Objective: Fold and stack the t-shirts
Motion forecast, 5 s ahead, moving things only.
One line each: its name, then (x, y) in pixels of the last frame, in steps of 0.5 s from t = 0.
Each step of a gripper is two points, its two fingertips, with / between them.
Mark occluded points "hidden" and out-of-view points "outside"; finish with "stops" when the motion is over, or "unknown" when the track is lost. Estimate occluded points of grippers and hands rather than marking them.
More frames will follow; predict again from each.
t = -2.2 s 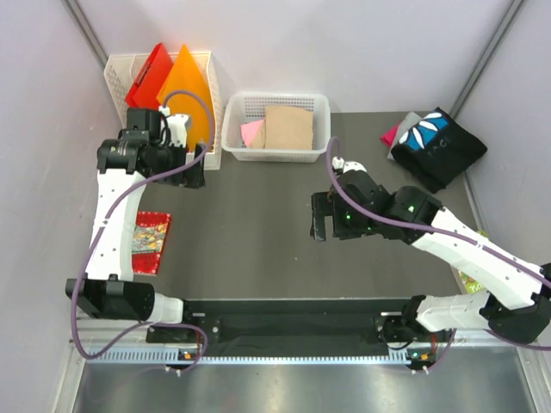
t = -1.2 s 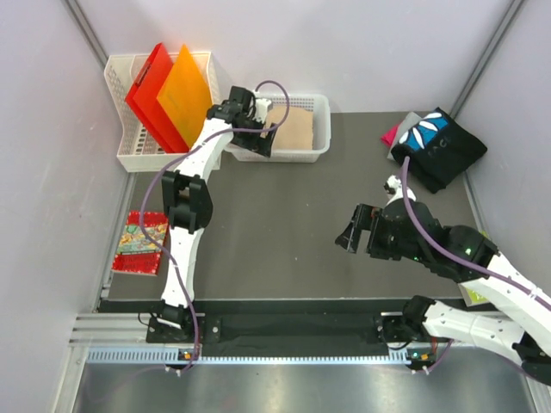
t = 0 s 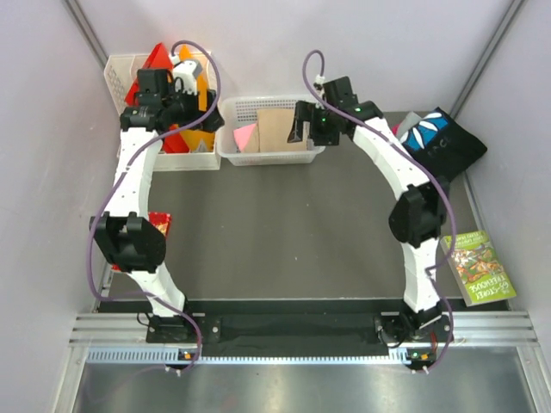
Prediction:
tan t-shirt: (279, 132) (279, 129) (279, 127) (283, 129) (286, 132) (288, 136) (288, 138) (287, 140) (272, 128) (287, 188) (300, 243)
pink folded t-shirt: (269, 134) (269, 132) (269, 131) (271, 132) (274, 135) (277, 138) stops
robot's left gripper: (197, 117)/(223, 122) (178, 155)/(203, 162) (174, 160)/(199, 170) (169, 161)/(195, 170) (162, 156)/(189, 165) (163, 157)/(189, 165) (161, 158)/(187, 166) (161, 159)/(187, 167) (164, 166)/(189, 174) (169, 166)/(193, 174) (180, 168)/(203, 177)
robot's right gripper: (290, 140)/(314, 143) (295, 147)/(316, 153) (271, 113)/(283, 119) (284, 126)/(300, 129) (288, 152)/(307, 152) (286, 145)/(309, 142) (291, 150)/(310, 147) (300, 147)/(300, 147) (284, 115)/(285, 115) (299, 198)/(299, 198) (295, 219)/(295, 219)

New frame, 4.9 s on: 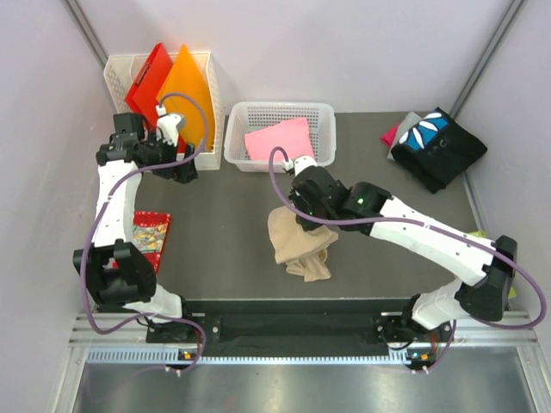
tan t-shirt: (301, 241) (296, 248) (296, 248) (296, 248) (296, 248) (296, 248) (296, 248) (296, 248) (294, 246) (275, 238) (262, 239)
robot's left gripper: (175, 167)/(198, 175) (221, 172)/(240, 182) (231, 170)/(250, 175) (233, 168)/(252, 172) (233, 165)/(252, 169) (224, 170)/(242, 179) (275, 218)/(286, 237) (296, 201)/(312, 216) (300, 213)/(300, 213) (258, 205)/(258, 205) (249, 214)/(249, 214)
robot's right gripper: (300, 217)/(300, 217) (281, 220)/(306, 209) (320, 181)/(338, 179) (315, 173)/(331, 172) (316, 168)/(331, 167) (322, 174)/(342, 173) (344, 232)/(365, 236) (338, 242)/(358, 247) (332, 243)/(351, 248) (318, 246)/(334, 250) (279, 243)/(294, 246)

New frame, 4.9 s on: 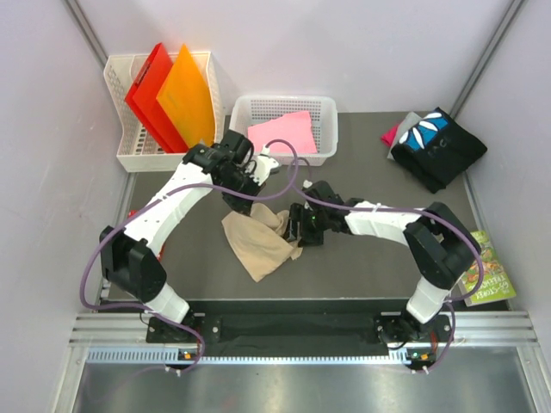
tan t-shirt: (262, 239) (262, 240) (263, 241) (263, 241) (263, 241) (261, 241) (263, 208) (270, 225) (280, 185) (292, 169) (294, 203)
robot's left gripper: (249, 214)/(249, 214) (247, 219)/(247, 219) (245, 223)/(245, 223) (244, 223)/(244, 223) (243, 222)/(243, 222) (241, 222)/(241, 222) (231, 184)/(231, 184) (198, 207)/(198, 207) (213, 146)/(213, 146) (182, 167)/(182, 167) (205, 177)/(205, 177)
robot's right gripper: (283, 241)/(298, 244) (283, 243)/(299, 245) (294, 235)/(310, 237) (308, 231)/(321, 233) (295, 234)/(308, 236) (295, 236)/(295, 236) (308, 186)/(308, 186) (358, 216)/(358, 216) (378, 185)/(378, 185) (416, 185)/(416, 185) (429, 174)/(429, 174)

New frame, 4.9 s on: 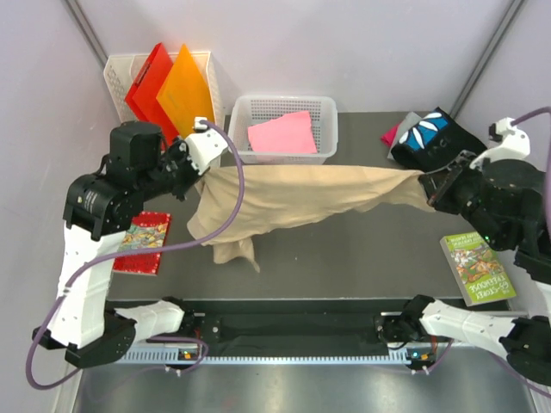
tan t-shirt: (287, 200) (346, 218) (404, 235) (382, 243) (365, 248) (368, 250) (366, 249) (364, 249) (363, 249) (333, 248) (289, 253)
robot's left gripper: (201, 170)/(201, 170) (267, 192)/(268, 203) (256, 246)/(256, 246) (254, 232)/(257, 245) (279, 259)/(280, 272) (310, 249)/(316, 260) (311, 223)/(318, 230) (307, 230)/(314, 236) (306, 234)/(309, 237) (265, 216)/(265, 216) (219, 236)/(219, 236)
robot's right gripper: (425, 174)/(425, 174) (507, 144)/(507, 144) (374, 157)/(374, 157) (289, 182)/(289, 182) (256, 175)/(277, 171) (372, 171)/(387, 175) (378, 207)/(391, 211) (380, 207)/(391, 210) (380, 208)/(389, 210) (384, 217)/(389, 218) (359, 230)/(376, 234)

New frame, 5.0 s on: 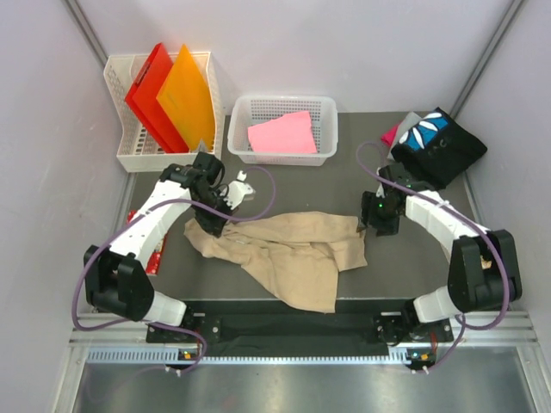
tan t-shirt: (288, 253) (288, 253) (283, 244) (276, 222) (280, 231) (283, 231) (290, 239) (278, 222) (274, 221) (270, 257) (286, 266)
robot's left gripper: (219, 236)/(219, 236) (219, 235)/(219, 235) (205, 229)/(205, 229) (181, 170)/(181, 170) (176, 210)/(176, 210) (198, 221)/(198, 221) (185, 218)/(185, 218) (153, 177)/(153, 177) (144, 171)/(144, 171) (149, 220)/(149, 220) (199, 225)/(199, 225)
robot's right gripper: (359, 230)/(376, 234) (350, 215)/(354, 215) (363, 215)/(363, 215) (402, 187)/(402, 187) (414, 204)/(414, 204) (388, 217)/(388, 217) (398, 217)/(398, 217) (418, 175)/(418, 175) (423, 183)/(423, 183) (439, 201)/(439, 201) (396, 190)/(396, 190)

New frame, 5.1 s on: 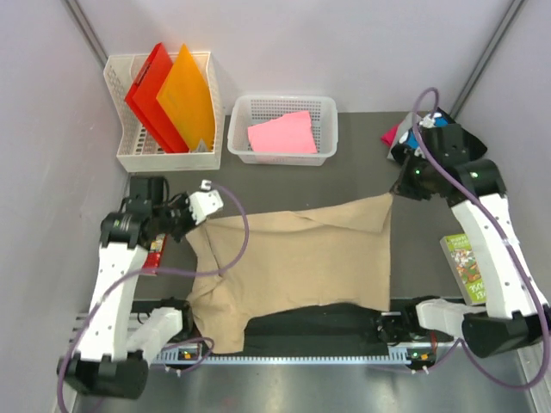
tan t-shirt: (288, 267) (267, 265) (268, 266) (268, 266) (268, 266) (268, 262) (269, 244) (269, 238) stops
robot's left gripper: (200, 222)/(200, 222) (199, 257)/(200, 261) (188, 237)/(196, 262) (212, 231)/(223, 250) (220, 230)/(229, 239) (220, 228)/(220, 228) (190, 164)/(190, 164) (196, 199)/(208, 211) (224, 179)/(236, 190) (228, 176)/(238, 186) (229, 179)/(236, 187)
robot's right gripper: (394, 190)/(394, 190) (393, 221)/(393, 221) (381, 211)/(381, 211) (380, 210)/(380, 210) (379, 210)/(379, 210) (379, 211)/(379, 211) (386, 196)/(386, 196) (388, 208)/(388, 208) (386, 214)/(386, 214) stops

